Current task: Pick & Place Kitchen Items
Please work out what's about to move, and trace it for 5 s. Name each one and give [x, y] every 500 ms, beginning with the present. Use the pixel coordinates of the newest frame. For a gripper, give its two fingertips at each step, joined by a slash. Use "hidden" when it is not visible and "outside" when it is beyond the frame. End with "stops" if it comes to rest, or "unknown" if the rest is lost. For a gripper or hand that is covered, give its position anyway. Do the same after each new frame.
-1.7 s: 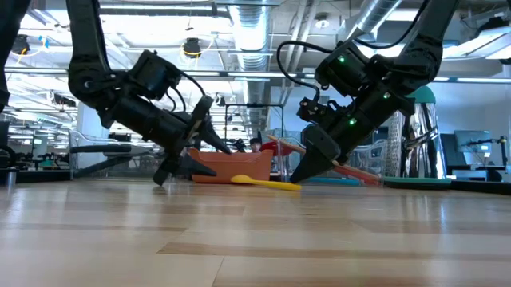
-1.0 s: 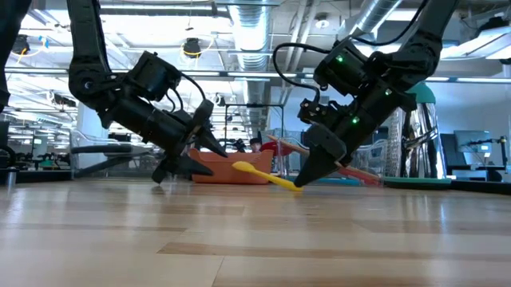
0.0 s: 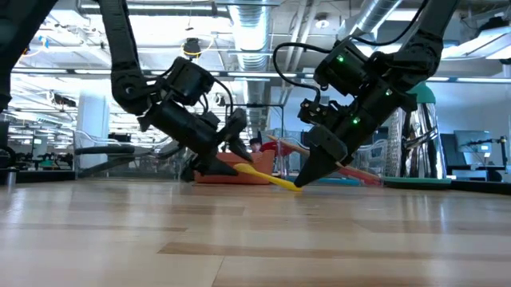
yellow plastic spoon: [267, 177] [268, 177] [269, 176] [272, 171] [275, 171] [282, 170] [292, 166] [297, 151] [306, 140] [320, 136] [330, 140]
robot's left gripper: [237, 174]/[250, 162] [245, 176]/[255, 169] [255, 172]/[255, 172] [261, 159]/[261, 159] [256, 157]/[256, 157] [261, 151]/[262, 151] [264, 149]/[264, 149] [268, 142]/[268, 142] [269, 97]/[272, 92] [267, 85]/[270, 78] [267, 85]/[270, 78]
robot's right gripper: [301, 193]/[301, 193] [301, 193]/[301, 193] [301, 193]/[301, 193] [301, 193]/[301, 193] [284, 154]/[285, 154] [265, 167]/[273, 166] [267, 172]/[268, 172] [274, 161]/[275, 161] [282, 133]/[283, 133] [307, 129]/[307, 129] [318, 146]/[319, 146]

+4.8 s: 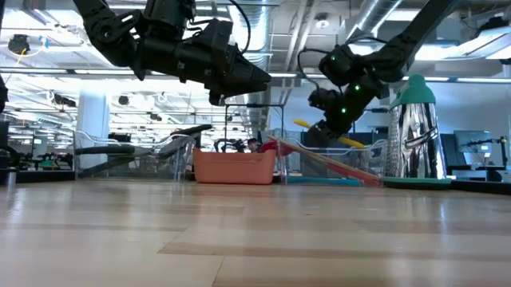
yellow plastic spoon: [329, 134] [333, 149] [336, 165] stops
robot's left gripper: [267, 85]/[270, 78] [267, 85]/[270, 78] [265, 81]/[268, 76] [217, 54]/[217, 54] [164, 41]/[164, 41] [136, 29]/[136, 28] [131, 18]/[131, 17] [134, 20]/[134, 20] [138, 53]/[138, 53] [144, 69]/[144, 69] [147, 90]/[147, 89]
robot's right gripper: [318, 141]/[319, 141] [317, 150]/[321, 144] [303, 113]/[307, 109] [311, 73]/[311, 73] [341, 38]/[341, 38] [373, 30]/[373, 30] [410, 5]/[410, 5] [415, 9]/[415, 9] [398, 59]/[398, 59] [397, 70]/[397, 70] [397, 73]/[397, 73]

